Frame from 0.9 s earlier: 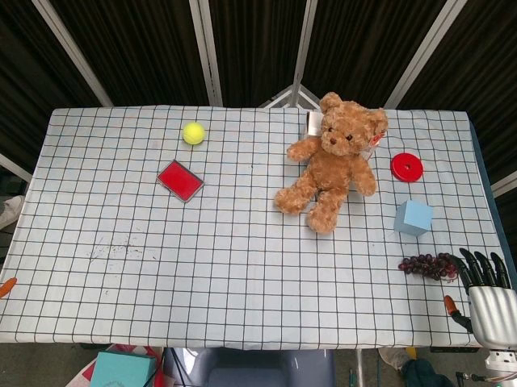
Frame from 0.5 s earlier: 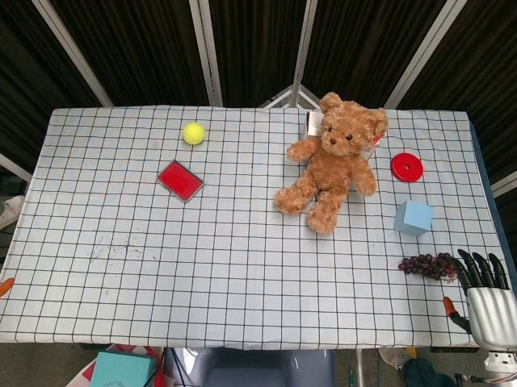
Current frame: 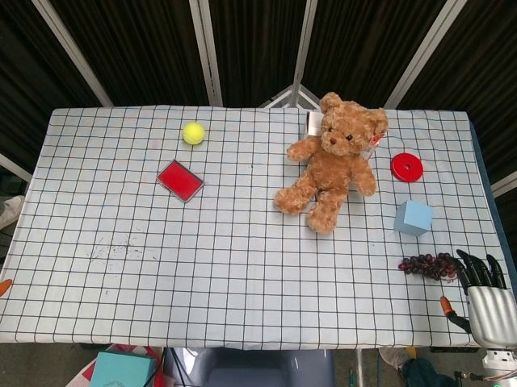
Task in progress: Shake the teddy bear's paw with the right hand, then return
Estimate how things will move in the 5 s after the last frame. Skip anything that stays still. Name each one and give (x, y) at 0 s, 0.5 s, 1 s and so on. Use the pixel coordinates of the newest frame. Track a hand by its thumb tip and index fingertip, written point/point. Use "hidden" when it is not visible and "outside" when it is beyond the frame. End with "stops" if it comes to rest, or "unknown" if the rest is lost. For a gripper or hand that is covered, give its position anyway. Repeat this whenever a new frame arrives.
right robot hand: (443, 298)/(448, 258) (402, 265)/(415, 227) (385, 227)/(400, 196) (364, 202)/(377, 174) (359, 188)/(370, 164) (355, 188)/(367, 171) (355, 185)/(365, 174) (349, 189)/(359, 178) (352, 176)/(361, 163) (361, 180)/(370, 166) (363, 179)/(372, 166)

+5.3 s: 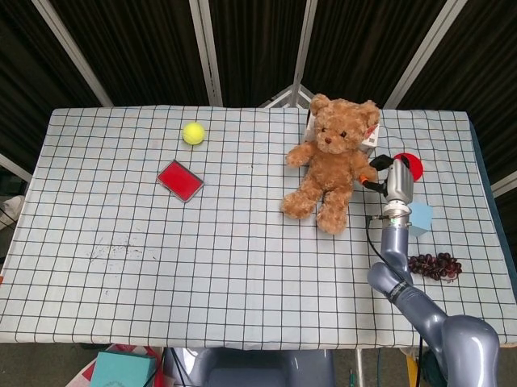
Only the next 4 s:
right robot hand: (361, 177)/(370, 164) (359, 175)/(368, 161) (359, 174)/(368, 160) (362, 177)/(370, 163) (363, 183)/(372, 169) (361, 185)/(376, 162) (364, 189)/(391, 147) (391, 216)/(418, 174) (413, 275)/(427, 231)

